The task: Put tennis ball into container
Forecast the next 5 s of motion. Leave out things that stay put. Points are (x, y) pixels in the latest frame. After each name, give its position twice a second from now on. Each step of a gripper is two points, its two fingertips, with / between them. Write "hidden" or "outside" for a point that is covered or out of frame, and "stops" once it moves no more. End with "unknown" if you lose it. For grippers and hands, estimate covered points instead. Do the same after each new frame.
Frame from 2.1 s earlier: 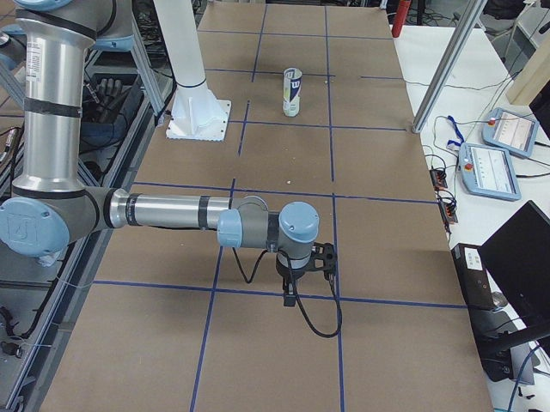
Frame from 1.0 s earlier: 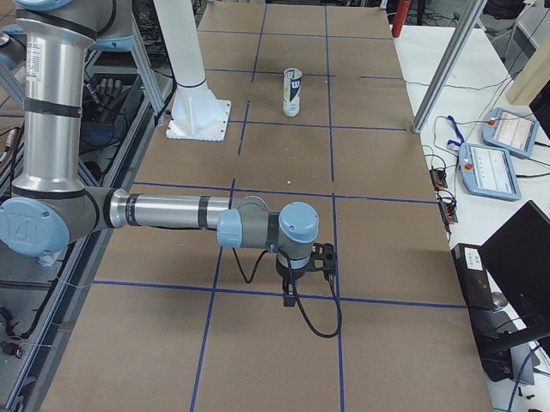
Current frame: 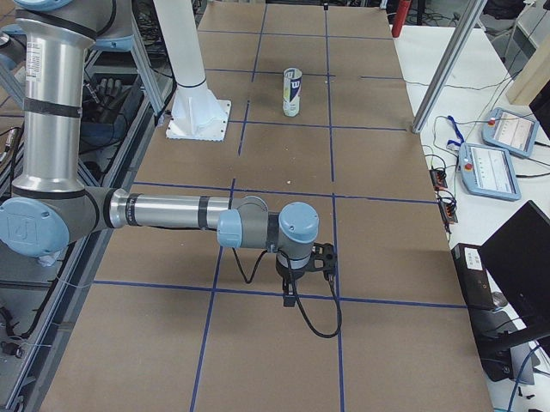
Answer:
robot's left gripper: (326, 7)/(325, 14) (315, 37)/(316, 44) (303, 58)/(303, 67) (297, 66)/(298, 76) (296, 70)/(296, 79) (295, 75)/(295, 84) (294, 76)/(294, 85) (293, 77)/(293, 86) (293, 79)/(293, 85) (292, 67)/(292, 73) (299, 46)/(300, 52)

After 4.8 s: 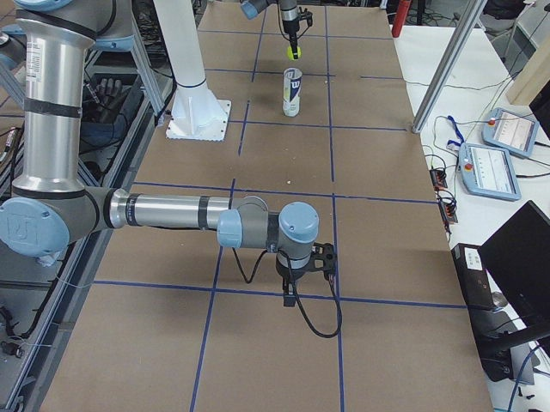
yellow tennis ball: (294, 52) (295, 53) (296, 54) (297, 56) (294, 62) (293, 70) (292, 77) stops
robot's left gripper: (296, 53)/(297, 59) (298, 42)/(300, 48) (297, 50)/(301, 56) (297, 61)/(300, 68) (294, 65)/(298, 72) (295, 66)/(298, 73) (294, 64)/(299, 74) (295, 62)/(299, 73) (304, 48)/(305, 58) (323, 19)/(320, 29) outside/(326, 7)

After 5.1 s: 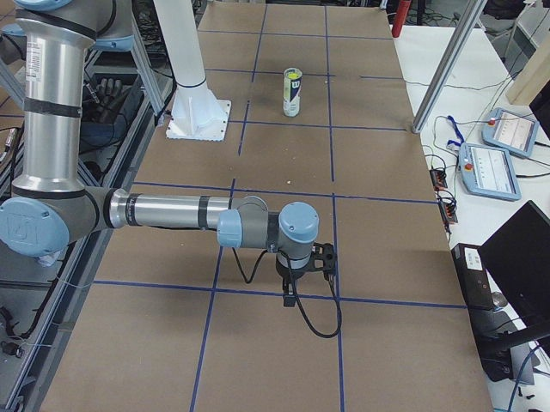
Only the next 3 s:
robot's left gripper: outside/(325, 6) outside/(313, 1) outside outside stops

